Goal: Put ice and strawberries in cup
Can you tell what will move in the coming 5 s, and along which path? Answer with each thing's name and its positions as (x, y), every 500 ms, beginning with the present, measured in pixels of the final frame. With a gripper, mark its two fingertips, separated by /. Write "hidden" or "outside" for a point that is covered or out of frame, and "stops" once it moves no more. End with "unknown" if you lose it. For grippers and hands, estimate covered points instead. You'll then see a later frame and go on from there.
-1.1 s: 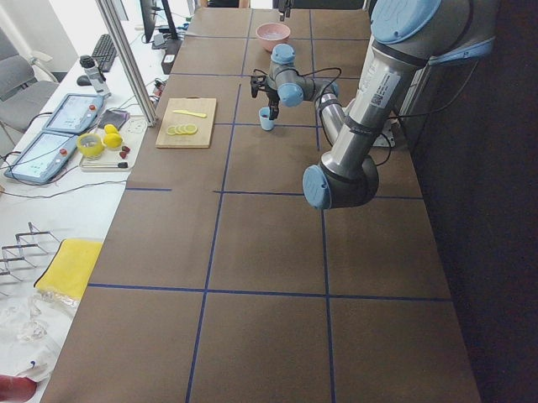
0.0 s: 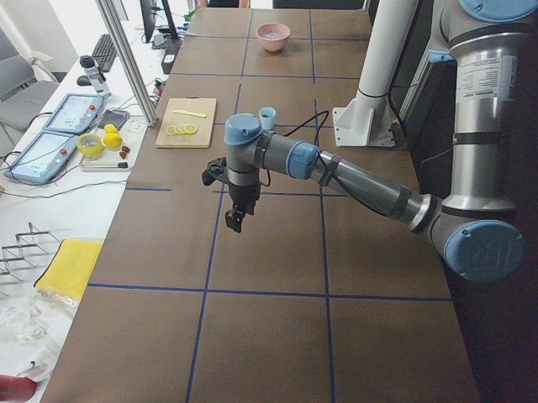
left gripper: (238, 233)/(230, 226) (247, 260)/(241, 256) (252, 264)/(248, 261) (254, 270)/(251, 267) (254, 278)/(252, 275) (255, 284)/(254, 281) (256, 288)/(255, 285) stops

